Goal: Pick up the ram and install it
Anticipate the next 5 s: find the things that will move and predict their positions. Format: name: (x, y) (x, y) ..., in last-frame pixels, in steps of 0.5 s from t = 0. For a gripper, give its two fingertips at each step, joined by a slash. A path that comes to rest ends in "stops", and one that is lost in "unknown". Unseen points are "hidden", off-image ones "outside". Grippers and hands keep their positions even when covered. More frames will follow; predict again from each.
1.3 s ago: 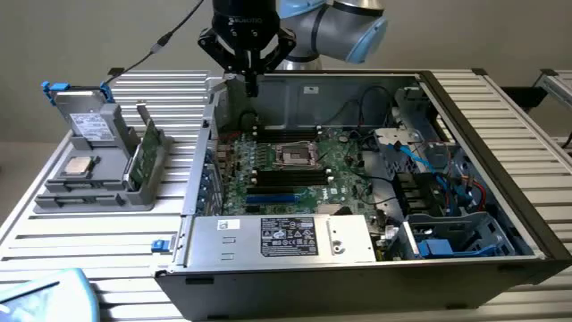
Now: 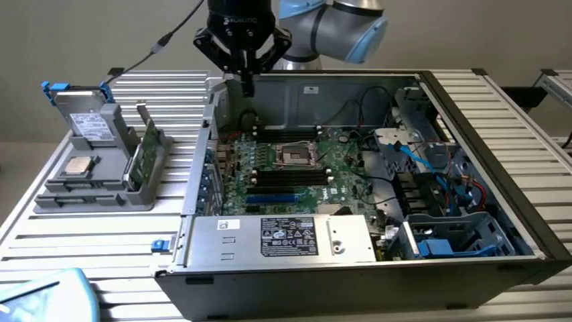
gripper: (251, 93)/(250, 93) (236, 93)/(235, 93) (221, 93)/(221, 93) (206, 93)/(206, 93) (192, 93)/(191, 93) (177, 93)/(177, 93) (162, 94)/(162, 94) (148, 95)/(147, 95) (133, 95)/(132, 95) (116, 96)/(116, 96) (99, 97)/(98, 97)

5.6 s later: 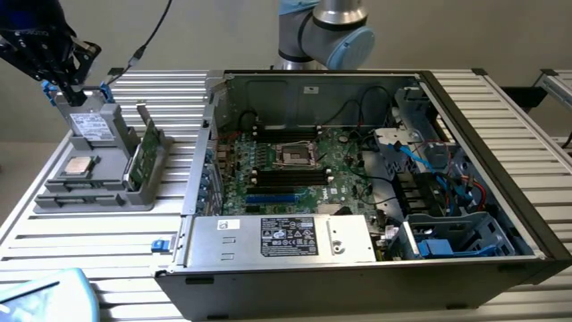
gripper: (82, 100)/(82, 100) (72, 103)/(71, 103) (64, 107)/(64, 107) (58, 112)/(58, 112) (58, 112)/(57, 112) (58, 112)/(57, 112) (58, 112)/(57, 112) (58, 113)/(57, 113) (58, 116)/(58, 116) (59, 119)/(59, 119) (60, 122)/(60, 122)

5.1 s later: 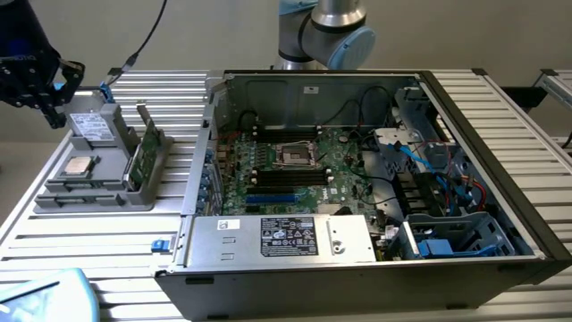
gripper: (60, 122)/(60, 123) (62, 126)/(61, 126) (63, 129)/(62, 129) (64, 132)/(64, 132) (66, 135)/(65, 135) stops

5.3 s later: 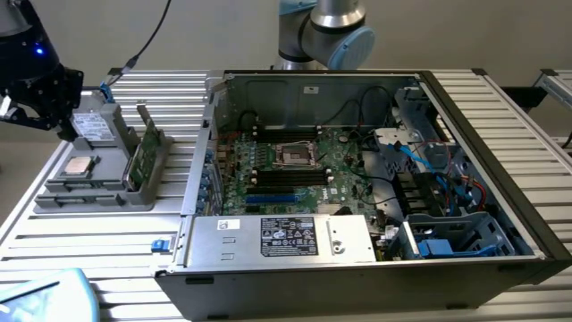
gripper: (70, 136)/(69, 136) (69, 135)/(69, 135) (69, 136)/(68, 136) (68, 136)/(68, 136) (67, 137)/(67, 137) (66, 137)/(66, 137) (68, 134)/(64, 141) (66, 138)/(60, 147) (65, 147)/(60, 156) (66, 155)/(60, 164) (66, 162)/(61, 172)

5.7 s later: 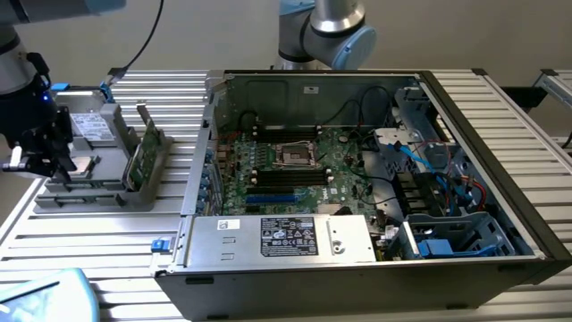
gripper: (68, 170)/(63, 180) (71, 173)/(66, 183) (73, 176)/(68, 187) (77, 178)/(70, 192) (79, 181)/(73, 195) (82, 184)/(75, 198) (84, 187)/(78, 201) (84, 188)/(78, 202) (86, 189)/(80, 204) stops

